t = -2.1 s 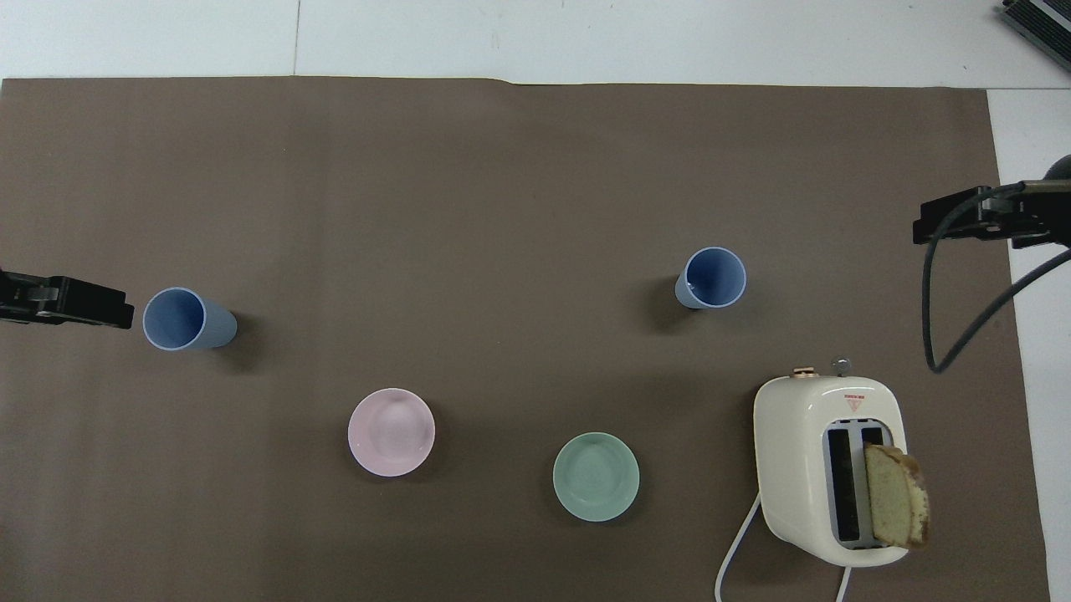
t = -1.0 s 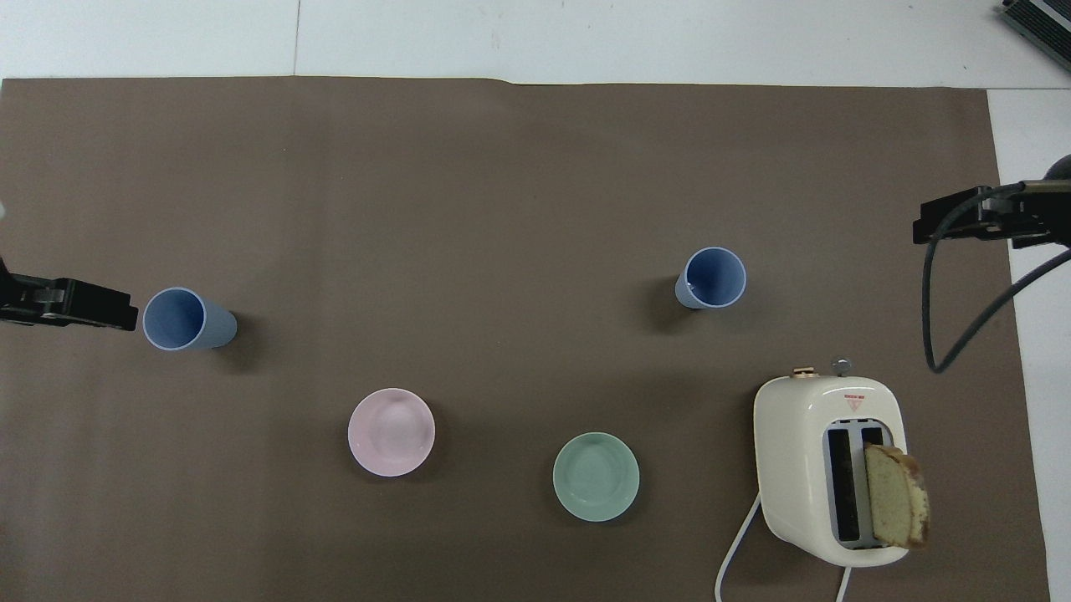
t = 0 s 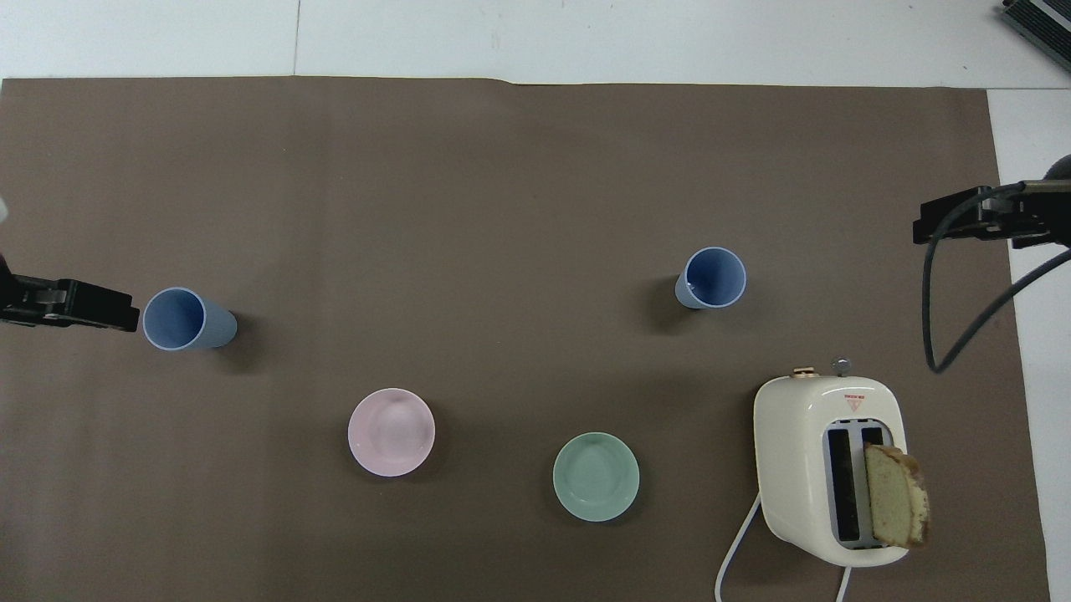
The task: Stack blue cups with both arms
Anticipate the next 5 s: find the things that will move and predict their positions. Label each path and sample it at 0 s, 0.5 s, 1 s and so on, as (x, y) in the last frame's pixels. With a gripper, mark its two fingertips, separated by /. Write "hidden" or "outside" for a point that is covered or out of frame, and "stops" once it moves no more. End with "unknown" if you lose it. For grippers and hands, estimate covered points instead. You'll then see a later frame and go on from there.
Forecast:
blue cup: (187, 319) (187, 319) (187, 319) (187, 319) (187, 319) (187, 319) (187, 319) (189, 318) (194, 301) (255, 263) (385, 250)
robot's left gripper: (115, 320)/(17, 317) (115, 320)/(18, 317) (115, 320)/(18, 317) (99, 308)/(2, 310) (51, 270)/outside (137, 304)/(67, 325) (166, 311)/(102, 332) (155, 323)/(137, 328) (149, 322)/(146, 323) (178, 268)/(175, 269) (339, 256)/(336, 258)

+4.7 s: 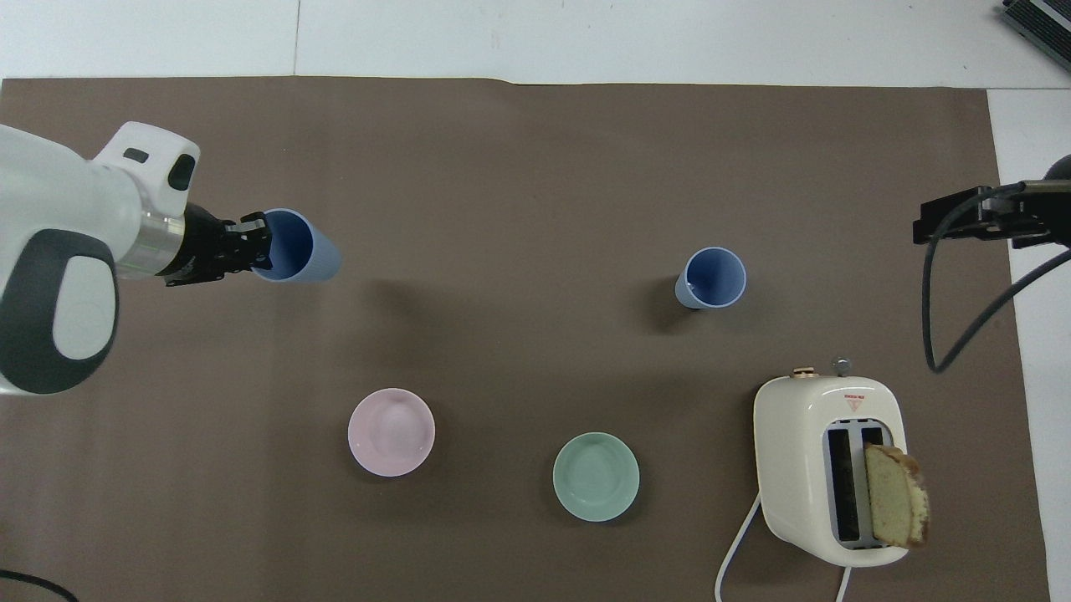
blue cup: (295, 247) (444, 251) (473, 270) (497, 285) stops
robot's left gripper: (242, 261)/(239, 263) (404, 260)/(401, 262) (455, 284)/(452, 286) (467, 295)/(464, 296) (470, 287)/(452, 295) (419, 254)/(355, 278) (292, 270)/(216, 278) (199, 284)/(119, 280) (126, 302)/(33, 291) (79, 315)/outside (70, 316)/outside
robot's right gripper: (1015, 236)/(922, 232) (1015, 236)/(922, 232) (1015, 236)/(922, 232) (1015, 236)/(922, 232) (1018, 236)/(924, 232) (1017, 237)/(923, 233) (968, 235)/(880, 233) (857, 240)/(785, 243) (808, 257)/(744, 261) (787, 267)/(726, 272) (764, 275)/(714, 281)

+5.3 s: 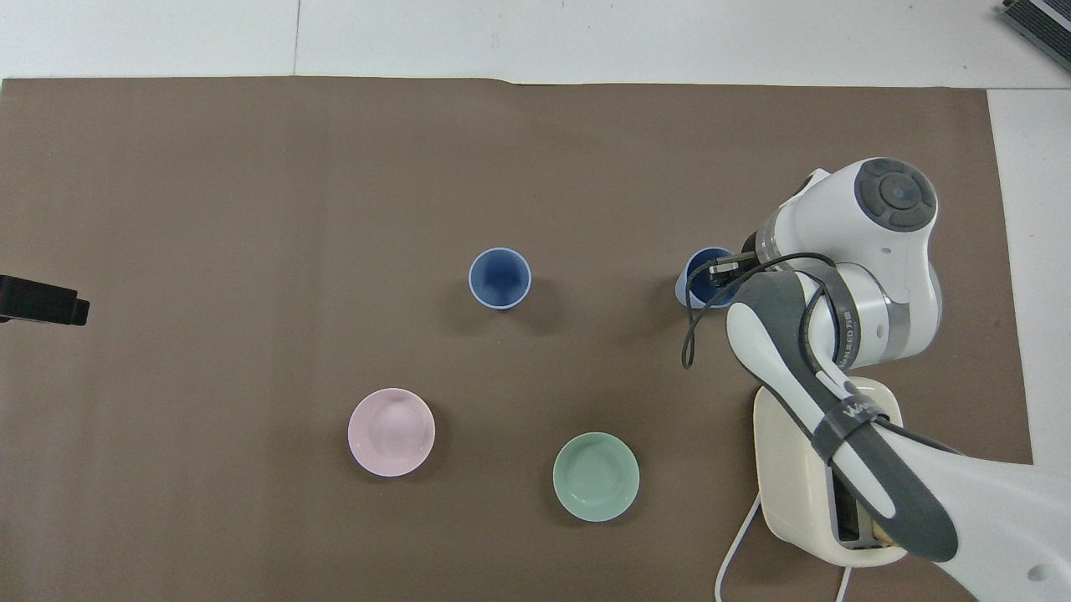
blue cup: (711, 278) (707, 267) (678, 231) (582, 235) (527, 250) (502, 258) (502, 261) (502, 263) (495, 266) (499, 274) (499, 274)
robot's left gripper: (61, 313)/outside (79, 313)/outside stops
robot's right gripper: (741, 277)/(718, 281) (729, 267)/(727, 267) (701, 234)/(699, 234) (611, 240)/(608, 240) (555, 254)/(552, 254) (531, 259)/(529, 259) (533, 260)/(530, 260) (533, 262)/(530, 262) (524, 264)/(521, 265) (531, 267)/(516, 270) (552, 262)/(511, 271)

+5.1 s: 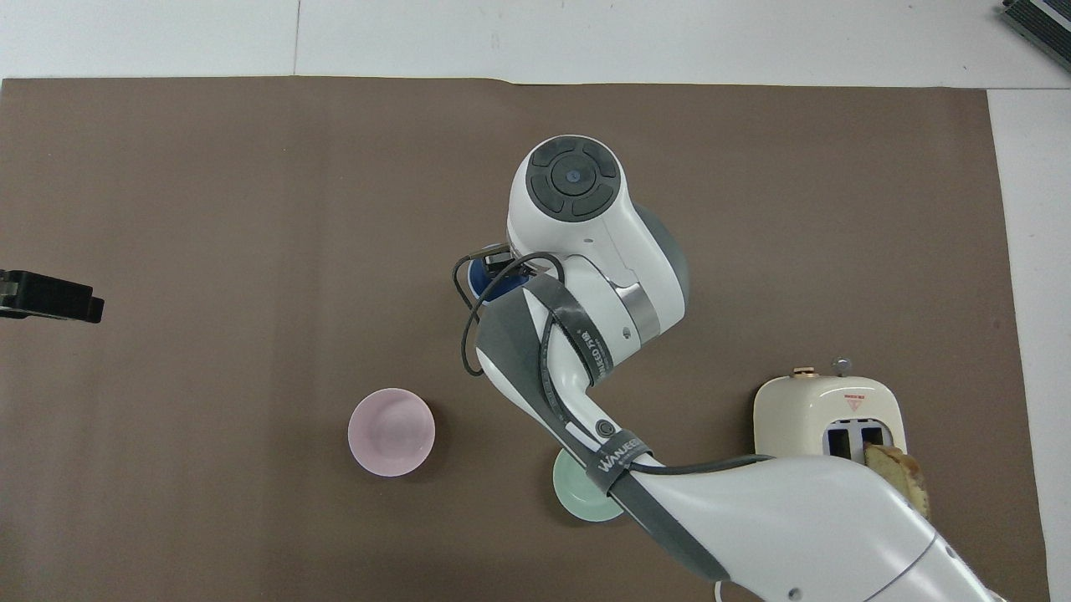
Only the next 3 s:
robot's right gripper: (564, 260)/(512, 272) (655, 215)/(582, 223) (783, 179)/(701, 182) (852, 180)/(763, 182) (966, 182)/(867, 188) (1057, 194)/(959, 197) (1066, 208)/(969, 209)

